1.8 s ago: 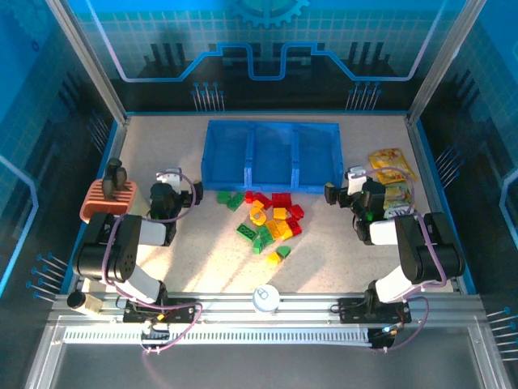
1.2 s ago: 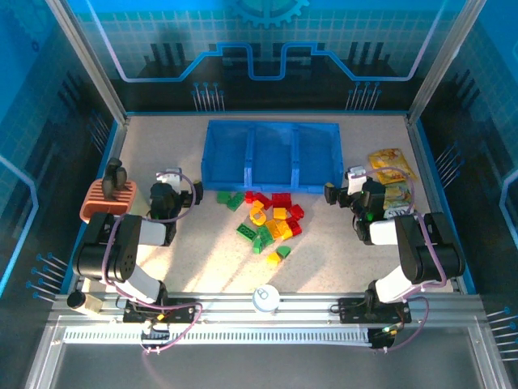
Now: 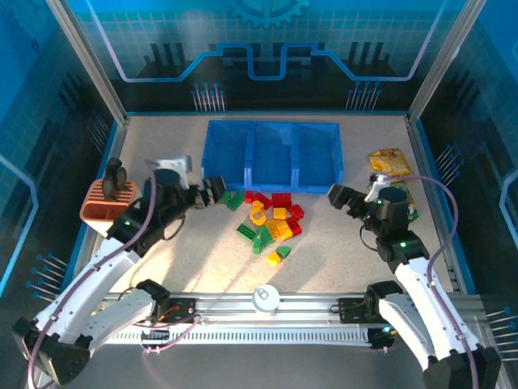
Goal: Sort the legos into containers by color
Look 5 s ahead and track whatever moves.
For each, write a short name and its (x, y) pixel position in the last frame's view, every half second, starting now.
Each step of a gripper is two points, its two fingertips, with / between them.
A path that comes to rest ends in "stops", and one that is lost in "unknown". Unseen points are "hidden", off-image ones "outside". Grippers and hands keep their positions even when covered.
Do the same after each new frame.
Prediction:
small green brick: (258, 245) (258, 245) (258, 245) hidden (258, 245) hidden hidden (224, 161) (225, 181) stops
robot's left gripper: (192, 184)/(218, 180) (221, 233)/(244, 235) (234, 243)/(254, 247) (247, 243)/(263, 246) (255, 243)/(262, 244) (255, 227)/(260, 227) (213, 160)/(218, 159) (219, 155)/(228, 152) (208, 153)/(228, 147) (203, 208)/(224, 206) (198, 221)/(217, 218)
robot's right gripper: (334, 187)/(357, 195) (299, 217)/(327, 215) (300, 230)/(326, 227) (299, 230)/(324, 227) (301, 229)/(326, 227) (304, 228)/(329, 226) (305, 235)/(329, 233) (306, 236)/(329, 234) (299, 238)/(319, 236) (282, 246)/(298, 241) (270, 236)/(285, 231)

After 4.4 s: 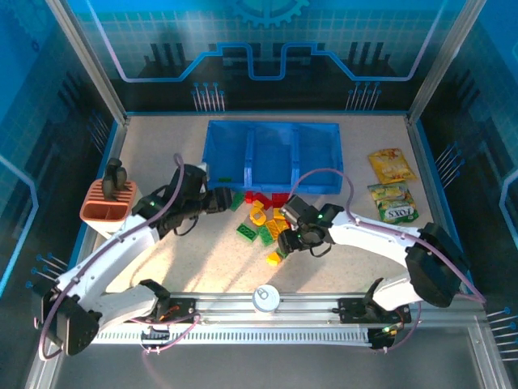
small yellow brick: (274, 259) (274, 259) (274, 259) hidden hidden hidden hidden hidden (265, 174) stops
robot's left gripper: (207, 199)/(227, 196) (199, 220)/(218, 217) (195, 223)/(214, 219) (195, 225)/(214, 221) (193, 226)/(213, 222) (193, 225)/(212, 222) (191, 228)/(210, 224) (191, 232)/(210, 228) (191, 232)/(210, 228) (197, 231)/(215, 228) (196, 230)/(214, 227)
robot's right gripper: (285, 246)/(302, 241) (273, 239)/(289, 234) (264, 249)/(277, 242) (269, 265)/(281, 257) (269, 264)/(280, 257) (262, 251)/(269, 246) (270, 173)/(278, 171) (266, 163)/(274, 162) (270, 165)/(287, 161) (293, 205)/(309, 201) (290, 214)/(304, 211)

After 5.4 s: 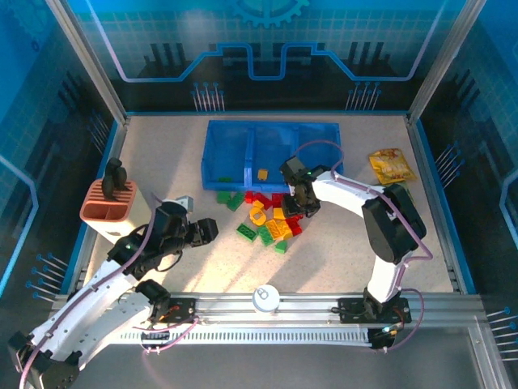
short red brick: (296, 212) (296, 212) (300, 205) (318, 170) (315, 177) (308, 179) stops
long green brick: (247, 233) (247, 233) (247, 233) (247, 233) (247, 233) (247, 233) (247, 233) (247, 233) (247, 233) (241, 233) (232, 196)
robot's left gripper: (196, 230)/(214, 227) (196, 230)/(214, 227) (196, 231)/(214, 227) (197, 232)/(216, 228) (202, 235)/(220, 231) (214, 233)/(232, 230) (228, 232)/(246, 229) (233, 236)/(250, 232) (237, 235)/(252, 230) (237, 234)/(245, 232) (225, 188)/(231, 186)
robot's right gripper: (290, 213)/(303, 210) (291, 213)/(303, 211) (297, 204)/(306, 202) (316, 163)/(325, 164) (313, 165)/(329, 166) (313, 160)/(331, 161) (313, 199)/(330, 199) (315, 202)/(332, 202) (317, 206)/(334, 206) (318, 206)/(334, 206) (317, 214)/(333, 215)

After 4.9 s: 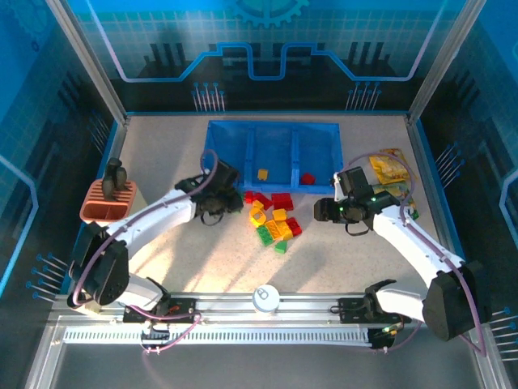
long green brick: (232, 206) (230, 157) (240, 162) stops
long red brick: (293, 226) (293, 226) (293, 226) (293, 226) (293, 226) (294, 226) (302, 227) (304, 228) (305, 228) (316, 189) (320, 169)
robot's left gripper: (231, 207)/(237, 205) (226, 158)/(233, 155) (227, 156)/(239, 153) (222, 161)/(237, 157) (213, 211)/(229, 210) (208, 219)/(223, 218) (207, 220)/(223, 218) (207, 220)/(223, 218) (207, 220)/(222, 218) (207, 221)/(222, 219) (215, 233)/(230, 233)
robot's right gripper: (318, 212)/(334, 213) (313, 221)/(329, 222) (312, 225)/(328, 225) (304, 224)/(321, 223) (293, 224)/(309, 223) (292, 226)/(307, 225) (296, 225)/(305, 224) (301, 224)/(313, 222) (300, 228)/(312, 227) (312, 193)/(320, 193) (318, 167)/(325, 167)

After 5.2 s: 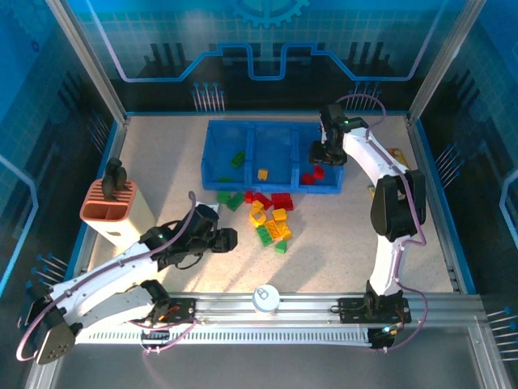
rounded yellow brick: (257, 216) (257, 216) hidden (257, 218) (257, 218) (257, 206) (273, 158) (274, 171) (277, 176) stops
robot's left gripper: (217, 237)/(234, 238) (227, 234)/(244, 234) (248, 218)/(267, 218) (246, 215)/(267, 215) (249, 216)/(262, 216) (248, 200)/(260, 201) (264, 155)/(276, 155) (263, 160)/(279, 161) (248, 165)/(269, 166) (239, 212)/(260, 213) (244, 241)/(264, 243)
robot's right gripper: (314, 162)/(329, 163) (314, 169)/(331, 169) (315, 207)/(332, 207) (319, 215)/(335, 215) (319, 217)/(335, 218) (319, 218)/(335, 219) (321, 217)/(337, 218) (323, 221)/(339, 222) (322, 221)/(338, 222) (319, 224)/(335, 225) (314, 226)/(330, 226)

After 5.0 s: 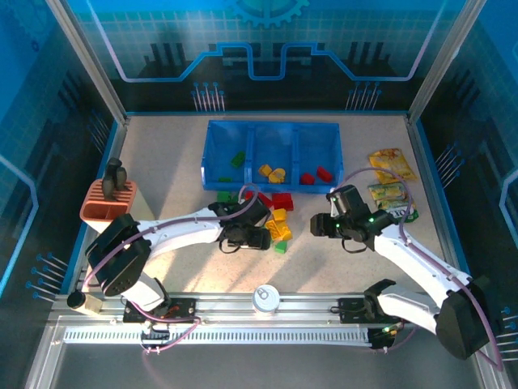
long green brick: (265, 235) (265, 235) (260, 237) (254, 239) (254, 239) (249, 228) (234, 177) (231, 162) (231, 169) stops
robot's left gripper: (244, 242)/(263, 243) (250, 240)/(267, 242) (244, 236)/(260, 236) (241, 226)/(258, 226) (243, 235)/(261, 237) (247, 235)/(254, 236) (229, 180)/(237, 179) (226, 156)/(234, 155) (222, 162)/(238, 160) (210, 172)/(227, 169) (200, 209)/(217, 206)
robot's right gripper: (314, 226)/(330, 226) (316, 227)/(332, 227) (316, 228)/(332, 229) (316, 228)/(332, 229) (316, 228)/(332, 228) (316, 230)/(332, 230) (316, 230)/(332, 231) (317, 232)/(332, 233) (312, 238)/(330, 238) (294, 242)/(311, 240) (273, 248)/(288, 245)

